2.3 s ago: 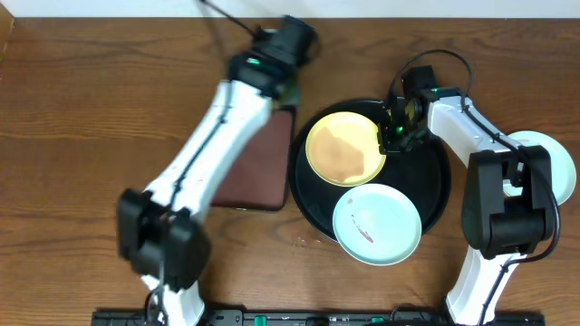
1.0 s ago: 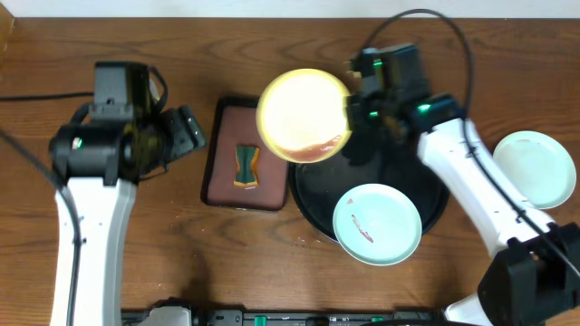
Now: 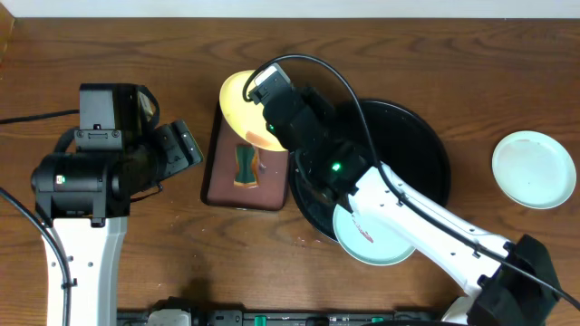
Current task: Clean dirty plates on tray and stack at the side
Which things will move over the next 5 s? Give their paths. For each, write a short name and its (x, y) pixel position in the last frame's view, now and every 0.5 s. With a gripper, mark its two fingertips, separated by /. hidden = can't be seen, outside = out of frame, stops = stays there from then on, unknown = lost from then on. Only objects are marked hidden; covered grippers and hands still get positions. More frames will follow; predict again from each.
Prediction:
yellow plate: (258, 110) (256, 103) (253, 97) (251, 95) (265, 102) (306, 119) (388, 137) (469, 155) (535, 169) stops
robot's right gripper: (293, 88)/(293, 88) (293, 81)/(293, 81) (285, 82)/(285, 82) (282, 83)/(282, 83) (284, 87)/(284, 87) (353, 79)/(353, 79) (529, 110)/(529, 110) (575, 190)/(575, 190) (557, 163)/(567, 184) (429, 159)/(453, 164) (407, 202)/(417, 203)

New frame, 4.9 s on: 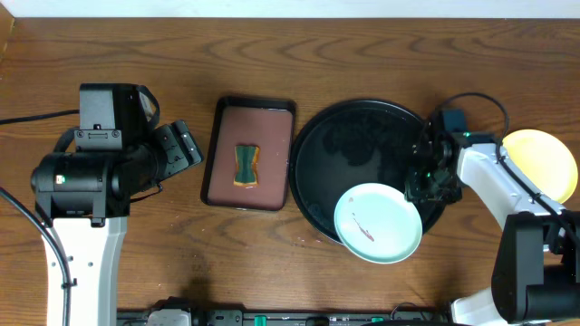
pale green plate: (378, 223) (365, 184) (368, 168) stops
robot's left gripper: (151, 164)/(191, 143) (151, 164)/(191, 143) (151, 164)/(191, 143) (151, 152)/(197, 126) (207, 144)/(236, 137) (240, 155)/(247, 155) (231, 156)/(252, 155) (226, 187)/(247, 186) (241, 185)/(251, 184) (242, 168)/(257, 167) (248, 181)/(250, 181)
robot's right gripper: (407, 198)/(426, 199) (404, 183)/(404, 183) (399, 166)/(417, 167) (408, 130)/(427, 129) (403, 129)/(424, 129) (403, 130)/(424, 130) (403, 130)/(423, 130) (403, 130)/(423, 130) (403, 130)/(423, 130) (403, 130)/(423, 130) (403, 124)/(422, 124)

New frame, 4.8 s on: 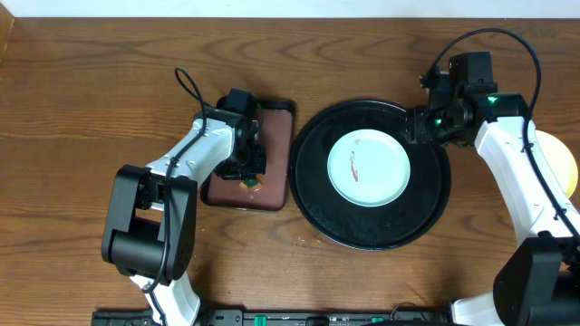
green and orange sponge: (251, 175) (259, 147) (324, 118) (348, 144) (363, 165) (346, 158) (362, 144) (357, 148) (343, 157) (365, 170) (353, 167)
robot's left gripper: (250, 176)/(252, 176) (258, 145)/(259, 145) (320, 121)/(322, 121) (356, 144)/(358, 144) (361, 171)/(363, 171) (331, 162)/(332, 162) (365, 144)/(367, 143) (341, 151)/(343, 151) (332, 161)/(334, 161) (365, 175)/(367, 175) (337, 189)/(339, 189)
robot's right gripper: (402, 128)/(423, 128) (399, 137)/(414, 137) (402, 159)/(404, 159) (403, 164)/(403, 164) stops

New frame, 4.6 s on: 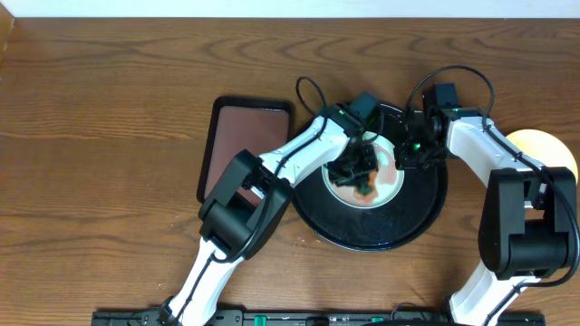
pale green plate: (362, 169) (360, 165) (357, 162) (358, 163) (351, 161) (318, 144) (284, 127) (257, 112) (253, 105) (251, 99) (257, 99)
green and orange sponge: (366, 180) (350, 164) hidden (280, 119) (249, 162) (248, 166) (247, 170) stops
robot's left gripper: (362, 187)/(364, 186) (327, 178)/(329, 178) (319, 147)/(320, 147) (251, 113)/(254, 112) (236, 166)/(250, 163) (185, 152)/(218, 137) (165, 150)/(203, 130) stops
robot's right gripper: (400, 164)/(400, 164) (400, 166)/(400, 166) (396, 165)/(396, 165) (397, 164)/(397, 164) (394, 159)/(394, 159) (387, 123)/(387, 123) (305, 91)/(305, 91) (287, 90)/(287, 90) (274, 86)/(274, 86) (276, 80)/(276, 80) (279, 85)/(279, 85)

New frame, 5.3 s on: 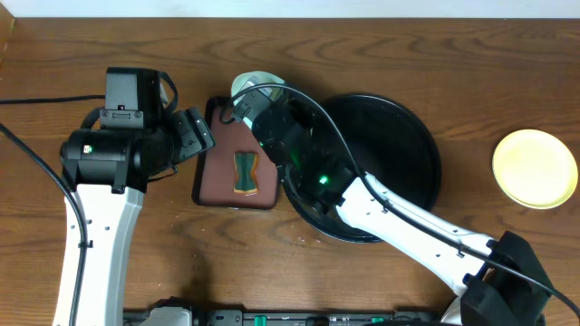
pale green plate: (265, 104) (263, 118) (262, 120) (330, 110) (467, 103) (535, 148) (535, 164) stops
robot's right gripper: (287, 86)/(287, 86) (284, 95)/(284, 95) (284, 96)/(284, 96) (340, 87)/(340, 87) (527, 124)/(527, 124) outside (578, 170)/outside (495, 104)/(521, 113) (448, 171)/(500, 163) (431, 177)/(486, 165) (422, 197)/(473, 189)

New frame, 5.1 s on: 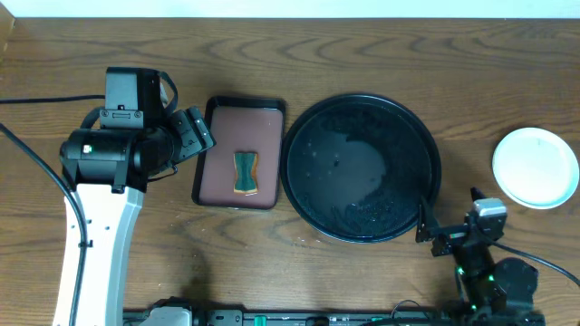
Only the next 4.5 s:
robot's left gripper: (165, 150)/(203, 130) (165, 151)/(203, 130) (165, 151)/(203, 130) (151, 156)/(191, 136) (138, 166)/(180, 156) (144, 181)/(184, 173) (158, 189)/(195, 181) stops

